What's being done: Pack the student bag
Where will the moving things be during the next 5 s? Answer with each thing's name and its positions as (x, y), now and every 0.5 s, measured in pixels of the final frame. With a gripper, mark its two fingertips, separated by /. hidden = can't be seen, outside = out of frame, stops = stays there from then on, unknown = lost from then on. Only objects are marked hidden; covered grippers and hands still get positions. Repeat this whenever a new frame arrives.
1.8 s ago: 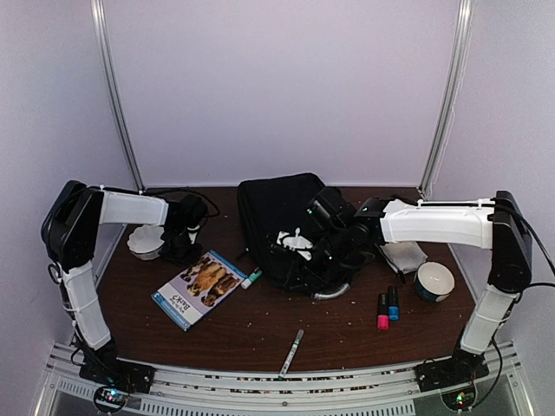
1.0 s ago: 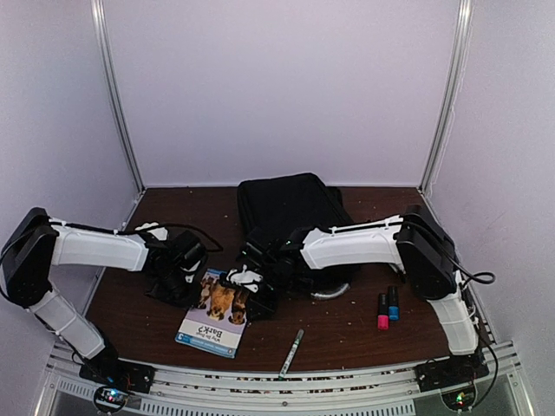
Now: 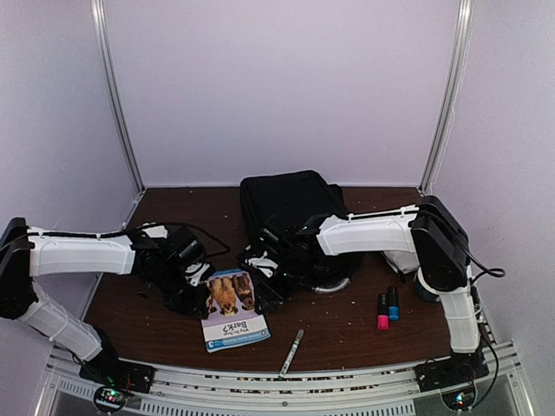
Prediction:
dog picture book: (231, 310) (231, 308) (231, 306) (229, 303) (228, 299) (229, 298) (231, 284) (282, 216) (370, 185) (395, 197) (395, 201)
left gripper: (199, 318)/(208, 312) (201, 320)/(210, 313) (203, 321)/(212, 313) (206, 322)/(213, 314) (208, 322)/(215, 315) (209, 322)/(215, 315) (198, 309)/(206, 302) (205, 273)/(217, 261) (272, 261)/(287, 248) (302, 271)/(320, 260) (305, 272)/(316, 266)
right gripper: (258, 311)/(269, 310) (254, 303)/(264, 304) (250, 294)/(259, 297) (244, 285)/(252, 290) (238, 281)/(246, 288) (235, 288)/(242, 292) (239, 278)/(244, 281) (294, 216)/(296, 219) (382, 190)/(384, 192) (406, 201)/(408, 204) (405, 205)/(407, 207)

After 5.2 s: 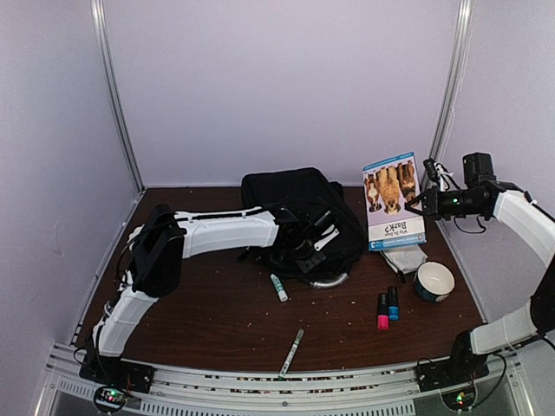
dog picture book: (395, 201) (392, 188) (371, 230) (354, 261) (341, 263) (329, 260) (327, 266) (321, 261) (305, 241) (307, 238) (312, 244)
left gripper: (305, 271)/(312, 267) (305, 248)/(310, 244) (302, 224)/(307, 221) (300, 220)/(305, 216) (298, 218)/(303, 215) (297, 218)/(302, 214) (298, 219)/(303, 216) (297, 219)/(303, 216) (295, 219)/(300, 216) (300, 222)/(305, 219) (301, 225)/(306, 221)
right gripper: (405, 205)/(407, 207) (405, 191)/(407, 193) (385, 227)/(386, 230) (367, 257)/(369, 260) (353, 258)/(355, 261) (341, 254)/(342, 257) (339, 263)/(340, 265) (332, 260)/(334, 262) (316, 244)/(318, 246) (317, 239)/(319, 241) (330, 245)/(335, 251)

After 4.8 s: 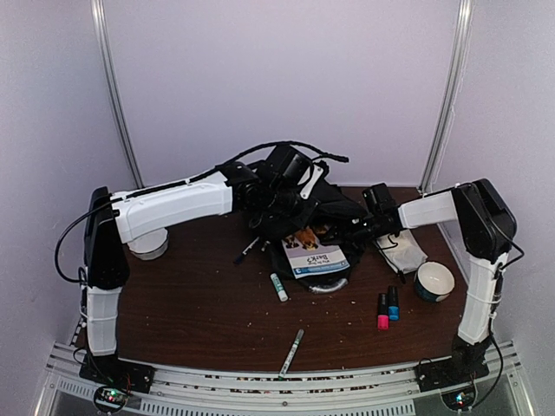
dog picture book: (310, 242) (316, 249) (318, 255) (317, 256) (316, 256) (316, 256) hidden hidden hidden hidden hidden
black backpack: (308, 225) (314, 232) (316, 239) stops
left gripper: (302, 225)/(307, 222) (299, 224)/(304, 221) (297, 226)/(303, 223) (296, 229)/(302, 226) (295, 230)/(300, 226) (293, 228)/(298, 225) (292, 225)/(297, 222) stops
right gripper: (320, 240)/(323, 244) (346, 252)/(355, 261) (348, 279)/(358, 284) (340, 301)/(349, 304) (336, 304)/(346, 307) (336, 297)/(346, 299) (327, 288)/(340, 290) (318, 280)/(334, 281) (312, 273)/(330, 274) (313, 270)/(332, 271) (319, 268)/(338, 269)

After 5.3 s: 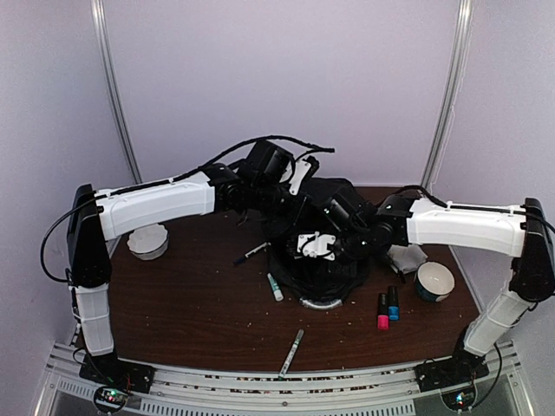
white zippered pouch: (398, 247) (398, 247) (398, 247) (399, 247) (399, 249) (392, 234) (383, 216) (332, 245) (280, 275) (253, 299) (271, 308)
green and white glue stick: (275, 287) (275, 287) (275, 287) (275, 287) (275, 287) (275, 287) (275, 287) hidden hidden hidden (230, 288)
left gripper: (293, 223)/(298, 219) (293, 225)/(298, 222) (293, 226)/(298, 223) (293, 226)/(298, 223) (293, 226)/(298, 223) (293, 229)/(298, 226) (290, 239)/(298, 234) (260, 241)/(270, 229) (230, 242)/(243, 224) (210, 245)/(225, 222) (211, 245)/(226, 224)
right gripper: (326, 270)/(345, 270) (370, 255)/(390, 258) (396, 249)/(414, 251) (395, 256)/(409, 257) (392, 264)/(400, 266) (395, 231)/(400, 235) (387, 200)/(392, 205) (341, 226)/(347, 230) (295, 252)/(302, 255) (274, 275)/(284, 277) (289, 288)/(306, 287)

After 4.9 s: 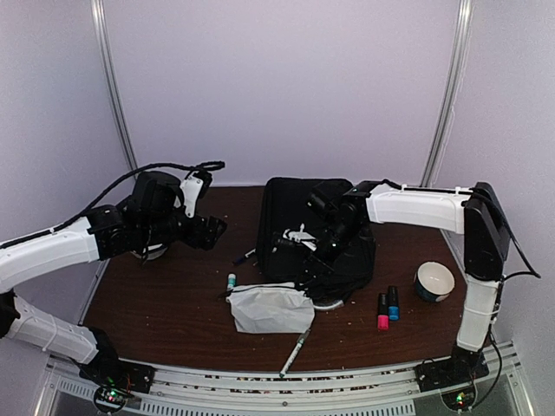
white zippered pouch: (271, 308) (271, 308) (270, 307) (282, 290) (349, 220) (401, 226) (401, 227) (392, 233) (370, 247) (338, 248) (318, 233)
left gripper: (212, 247)/(226, 225) (209, 241)/(225, 218) (202, 234)/(216, 210) (206, 235)/(220, 212) (236, 243)/(253, 224) (291, 276)/(310, 266) (281, 284)/(301, 277) (280, 268)/(291, 264) (281, 240)/(287, 237) (285, 213)/(291, 210) (289, 199)/(295, 195)
right gripper: (297, 286)/(314, 289) (266, 293)/(281, 283) (271, 305)/(278, 293) (284, 285)/(288, 280) (353, 215)/(357, 213) (404, 221)/(409, 219) (406, 222)/(410, 220) (397, 230)/(402, 227) (375, 243)/(379, 241) (346, 251)/(350, 248) (328, 245)/(333, 242)

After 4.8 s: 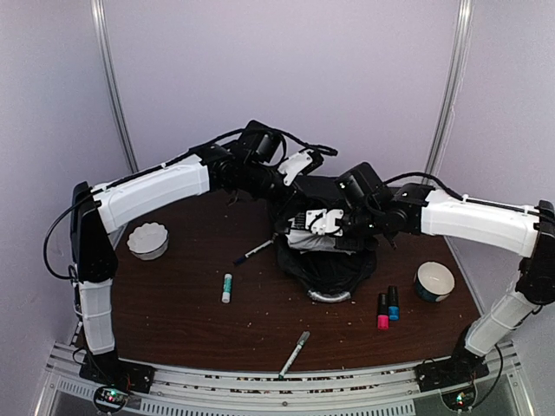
white zippered pouch: (321, 234) (314, 231) (310, 221) (314, 225) (317, 228) (320, 230) hidden hidden hidden hidden hidden
left gripper: (289, 200)/(295, 197) (289, 196)/(295, 192) (286, 193)/(292, 190) (287, 198)/(293, 195) (286, 206)/(292, 203) (282, 224)/(288, 221) (276, 247)/(288, 242) (255, 261)/(273, 254) (238, 265)/(258, 259) (245, 268)/(261, 261) (246, 268)/(260, 262)
right gripper: (335, 247)/(339, 244) (318, 242)/(323, 239) (306, 234)/(313, 232) (309, 239)/(321, 238) (318, 254)/(334, 252) (340, 285)/(357, 283) (356, 280)/(377, 281) (346, 246)/(368, 250) (328, 234)/(349, 238) stops

